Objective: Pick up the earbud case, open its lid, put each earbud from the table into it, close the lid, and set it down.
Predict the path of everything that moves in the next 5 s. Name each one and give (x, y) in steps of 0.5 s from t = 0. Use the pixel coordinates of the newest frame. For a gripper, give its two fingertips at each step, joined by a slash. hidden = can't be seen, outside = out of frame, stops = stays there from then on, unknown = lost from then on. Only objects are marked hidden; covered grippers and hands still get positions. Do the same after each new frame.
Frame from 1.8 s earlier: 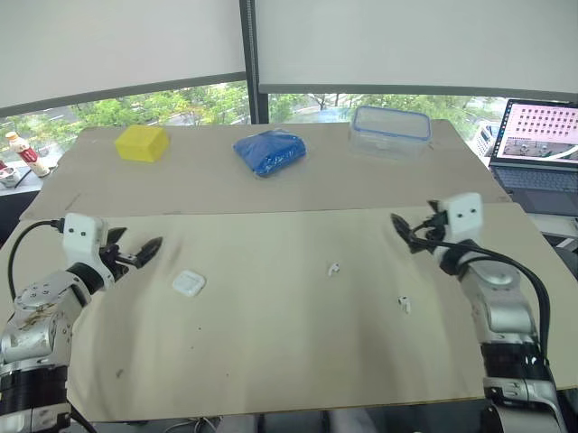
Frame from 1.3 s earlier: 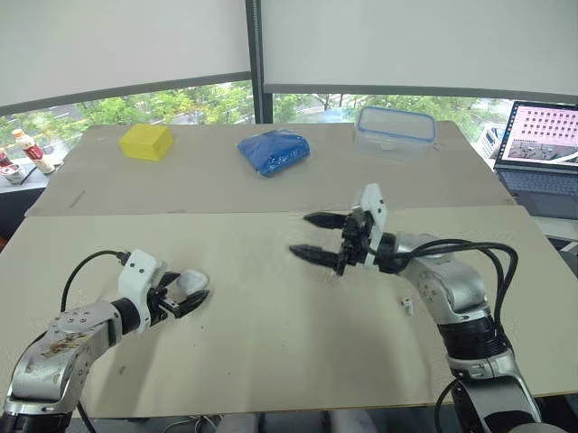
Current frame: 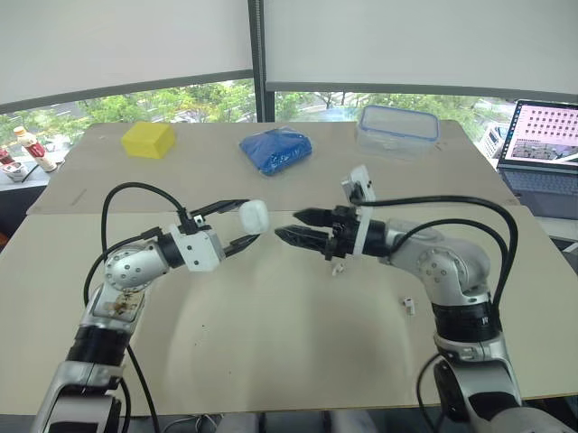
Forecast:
white earbud case: (254, 217) (265, 215) (270, 213) (273, 207) (285, 209) (285, 226) (276, 229) (275, 230) (275, 229) (264, 215) (267, 213)
left gripper: (250, 200)/(260, 234) (261, 196)/(266, 233) (266, 194)/(268, 231) (259, 193)/(267, 233) (257, 204)/(264, 238) (264, 223)/(265, 238) (270, 222)/(271, 237) (273, 222)/(274, 238) (274, 223)/(276, 238) (266, 213)/(269, 223) (270, 214)/(275, 222)
right gripper: (275, 231)/(293, 215) (262, 228)/(281, 212) (255, 226)/(272, 212) (263, 220)/(274, 211) (277, 221)/(285, 211) (282, 236)/(288, 221) (276, 238)/(281, 222) (270, 241)/(277, 219) (265, 243)/(274, 215) (277, 219)/(298, 189) (271, 214)/(297, 186)

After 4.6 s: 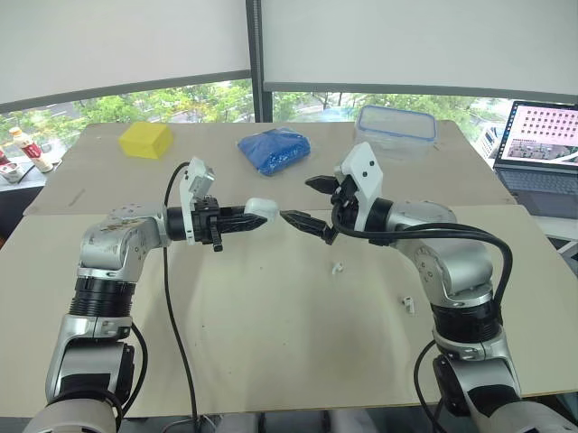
white earbud case: (261, 211) (269, 214) (268, 220) (267, 221) (268, 222) (271, 222) (263, 221) (255, 219) (250, 218) (249, 220) (249, 223)
left gripper: (264, 210)/(267, 219) (272, 215)/(276, 223) (271, 219)/(276, 229) (269, 220)/(274, 229) (270, 222)/(275, 232) (273, 224)/(279, 234) (265, 222)/(271, 231) (257, 220)/(264, 229) (252, 220)/(260, 228) (251, 222)/(259, 231) (250, 224)/(258, 233)
right gripper: (280, 213)/(304, 182) (269, 215)/(295, 187) (278, 200)/(306, 179) (279, 220)/(305, 197) (274, 219)/(299, 197) (287, 206)/(314, 191) (308, 231)/(331, 218) (329, 255)/(348, 245) (338, 269)/(354, 261) (332, 267)/(349, 259) (329, 265)/(357, 253)

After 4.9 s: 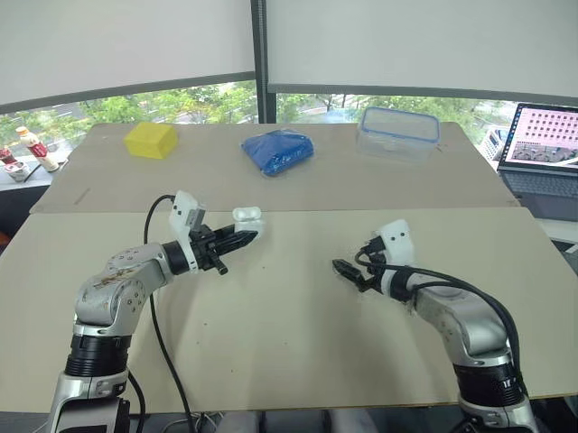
white earbud case: (248, 223) (249, 222) (251, 221) (254, 225) (254, 232) (252, 235) (252, 235) (252, 235) (260, 216) (275, 187) (281, 172)
white earbud: hidden (340, 267) (343, 266) (409, 281) (461, 303) (470, 315) (472, 317) (464, 313) (371, 204) (304, 139) hidden
white earbud: (411, 307) hidden hidden (411, 307) (414, 308) (418, 310) (420, 311) (414, 308) (382, 296) (357, 284) (353, 281)
left gripper: (250, 225)/(258, 233) (251, 224)/(259, 232) (252, 223)/(260, 231) (256, 226)/(264, 234) (255, 233)/(263, 241) (253, 236)/(261, 243) (253, 235)/(261, 243) (253, 235)/(261, 243) (259, 218)/(270, 224) (273, 191)/(286, 196) (280, 177)/(293, 182)
right gripper: (332, 262)/(361, 250) (316, 280)/(342, 266) (334, 271)/(346, 264) (406, 284)/(411, 277) (457, 310)/(459, 294) (465, 323)/(465, 302) (470, 324)/(469, 303) (462, 318)/(463, 305) (368, 208)/(373, 202) (300, 142)/(307, 139) (288, 149)/(294, 146)

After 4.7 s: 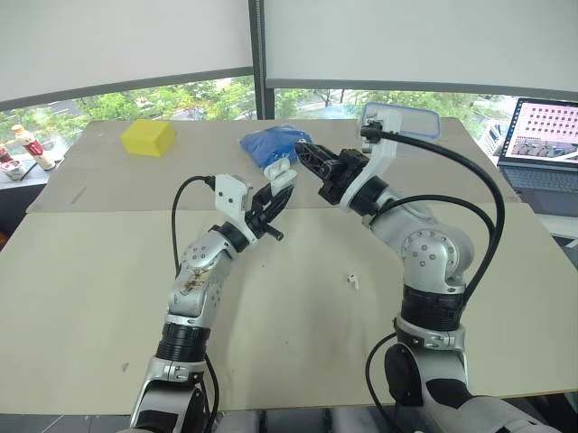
white earbud case: (281, 177) (280, 169) (280, 165) (279, 168) (279, 170) (279, 172) (266, 171) (246, 170) (244, 171) (242, 172) (240, 175)
white earbud: (299, 143) hidden hidden hidden hidden hidden hidden (242, 174) (241, 175) (240, 175) (238, 179)
white earbud: (353, 281) (353, 281) (353, 281) (353, 281) (353, 281) (353, 281) (354, 282) (356, 283) (358, 283) (360, 284) (386, 291)
left gripper: (280, 180)/(294, 185) (279, 174)/(293, 180) (279, 171)/(292, 178) (278, 174)/(291, 180) (277, 176)/(291, 182) (276, 178)/(290, 184) (263, 177)/(277, 182) (242, 175)/(258, 178) (240, 176)/(256, 180) (239, 177)/(254, 181) (238, 180)/(253, 184)
right gripper: (294, 145)/(301, 143) (283, 151)/(289, 149) (275, 156)/(282, 154) (273, 160)/(279, 158) (271, 164)/(277, 162) (266, 166)/(279, 163) (295, 175)/(318, 171) (349, 205)/(369, 198) (351, 240)/(367, 232) (354, 276)/(365, 266) (381, 297)/(388, 286)

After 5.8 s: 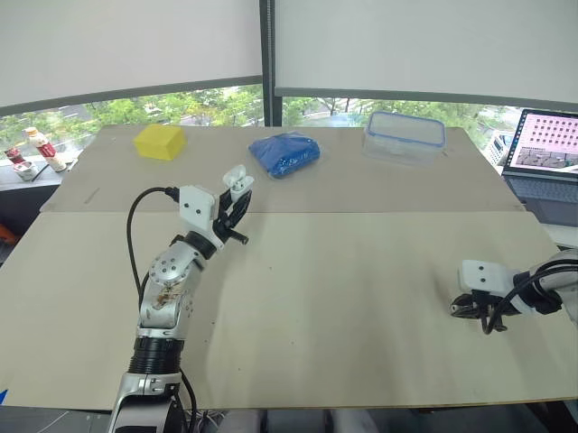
white earbud case: (238, 182) (238, 182) (238, 182) (244, 182) (250, 181) (269, 180) (287, 180) (295, 185) (299, 191) (300, 195) (300, 197)
white earbud: (236, 187) (236, 186) (236, 186) (242, 185) (248, 184) (266, 182) (284, 182) (291, 188) (294, 193) (295, 197) (296, 199)
white earbud: (453, 308) (463, 313) (465, 314) (428, 290) (391, 266) (339, 197) (309, 166) (307, 172) (308, 176) (308, 183) (307, 189)
left gripper: (236, 187)/(251, 190) (236, 186)/(251, 189) (236, 186)/(251, 189) (241, 185)/(257, 189) (247, 185)/(262, 189) (266, 184)/(281, 189) (285, 184)/(299, 190) (293, 188)/(307, 196) (296, 194)/(309, 202) (298, 198)/(310, 206) (298, 200)/(310, 208)
right gripper: (451, 314)/(453, 303) (457, 319)/(456, 300) (463, 320)/(461, 301) (426, 295)/(427, 280) (389, 269)/(393, 258) (333, 200)/(341, 192) (302, 169)/(312, 162) (301, 174)/(311, 167) (302, 178)/(311, 171) (302, 185)/(311, 178) (308, 191)/(318, 183)

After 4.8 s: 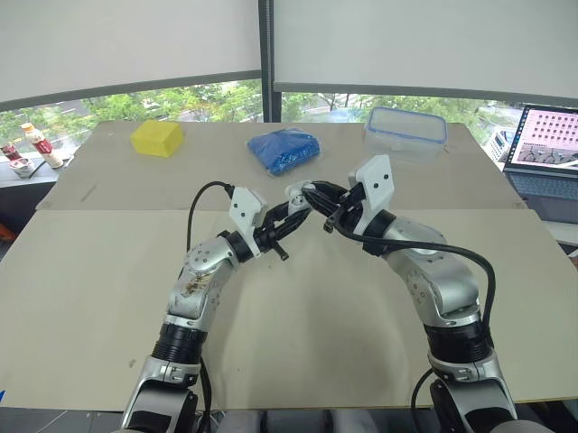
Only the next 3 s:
white earbud case: (301, 198) (300, 196) (310, 215) (321, 240) (313, 244) (302, 252) (295, 260)
white earbud: (296, 199) (296, 199) (304, 216) hidden hidden hidden hidden
white earbud: (308, 188) (306, 192) (316, 214) hidden hidden hidden hidden
left gripper: (299, 200)/(311, 208) (298, 200)/(310, 208) (308, 217)/(318, 227) (318, 237)/(327, 250) (312, 240)/(320, 250) (304, 248)/(309, 254) (300, 255)/(303, 261)
right gripper: (302, 189)/(311, 182) (316, 193)/(329, 183) (326, 197)/(337, 190) (318, 212)/(324, 208) (321, 225)/(331, 212) (331, 249)/(345, 223) (334, 272)/(350, 237)

